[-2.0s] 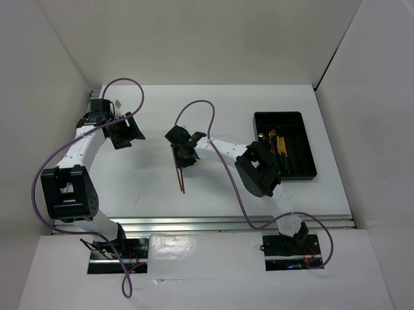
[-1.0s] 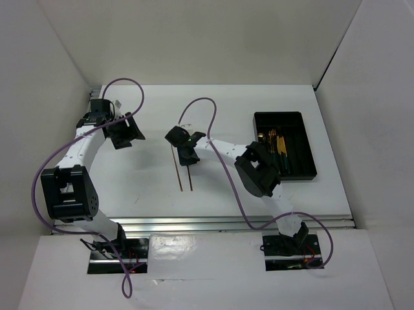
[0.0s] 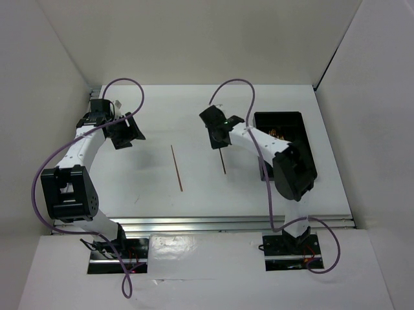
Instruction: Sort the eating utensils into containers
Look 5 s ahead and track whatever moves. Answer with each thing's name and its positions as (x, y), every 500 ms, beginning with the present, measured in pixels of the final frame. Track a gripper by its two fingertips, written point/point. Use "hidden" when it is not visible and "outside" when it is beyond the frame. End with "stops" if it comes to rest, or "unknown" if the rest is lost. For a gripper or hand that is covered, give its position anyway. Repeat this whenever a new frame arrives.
copper chopstick: (220, 149) (260, 143) (290, 142) (293, 145) (294, 146) (292, 149) (291, 153) stops
robot's left gripper: (132, 145)/(144, 138) (133, 147)/(145, 140) (133, 148)/(146, 141) (132, 147)/(144, 140) (131, 148)/(144, 141) (131, 148)/(144, 141) (131, 148)/(144, 141) (133, 147)/(145, 140) (127, 145)/(140, 137) (122, 145)/(135, 137) (122, 145)/(136, 137)
robot's right gripper: (220, 146)/(220, 146) (261, 137)/(261, 137) (295, 134)/(295, 134) (298, 139)/(298, 139) (295, 141)/(295, 141) (294, 144)/(294, 144) (291, 145)/(296, 144) (249, 116)/(260, 116) (173, 161)/(183, 157) (172, 163)/(180, 160) (174, 170)/(180, 168)

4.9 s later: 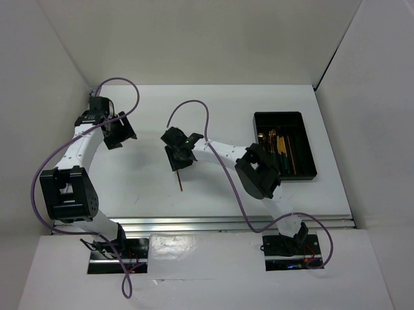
copper chopstick: (177, 168) (177, 168) (177, 168) (180, 164) (203, 154) (258, 133) (287, 146) (289, 149) (289, 150) stops
robot's right gripper: (174, 170)/(181, 167) (175, 172)/(180, 170) (176, 169)/(178, 168) (178, 165)/(179, 165) (203, 153)/(203, 153) (257, 131)/(257, 131) (292, 143)/(293, 143) (296, 145)/(297, 145) (294, 142)/(295, 142) (293, 146)/(294, 146) (291, 148)/(297, 146)

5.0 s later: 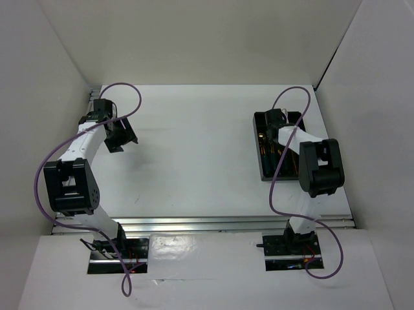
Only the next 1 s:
robot's left gripper: (123, 150)/(137, 142) (126, 148)/(140, 141) (129, 134)/(143, 129)
robot's right gripper: (291, 148)/(297, 146) (282, 123)/(305, 123) (284, 103)/(308, 109)

